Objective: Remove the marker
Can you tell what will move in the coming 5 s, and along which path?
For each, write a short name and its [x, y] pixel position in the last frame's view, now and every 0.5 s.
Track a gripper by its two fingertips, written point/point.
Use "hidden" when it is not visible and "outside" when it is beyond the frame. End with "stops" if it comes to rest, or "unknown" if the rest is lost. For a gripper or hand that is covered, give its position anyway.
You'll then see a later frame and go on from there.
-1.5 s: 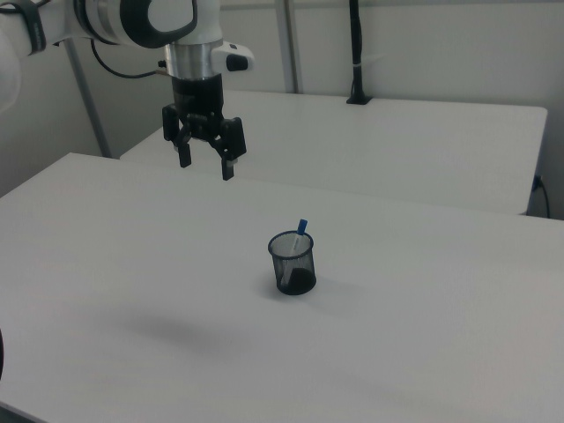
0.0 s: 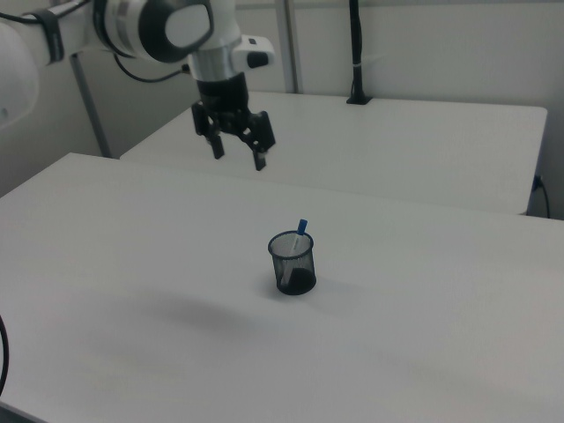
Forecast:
blue-capped white marker: [293, 252] [293, 252] [294, 252] [294, 253] [295, 253] [275, 233] [254, 211] [231, 201] [199, 238] [166, 275] [165, 277]
gripper: [261, 167]/[223, 158] [303, 199]/[266, 190] [320, 222]/[290, 215] [321, 233]/[297, 228] [314, 231]/[301, 228] [312, 223]/[305, 221] [301, 161]/[294, 159] [233, 172]/[226, 170] [182, 218]/[176, 216] [184, 246]/[173, 242] [196, 240]/[166, 231]

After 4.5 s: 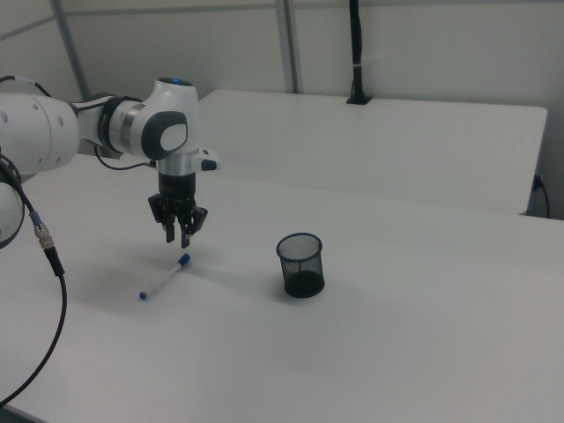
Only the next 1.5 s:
gripper: [185, 247]/[173, 242] [196, 239]/[166, 230] [224, 190]/[192, 180] [230, 181]/[199, 168]

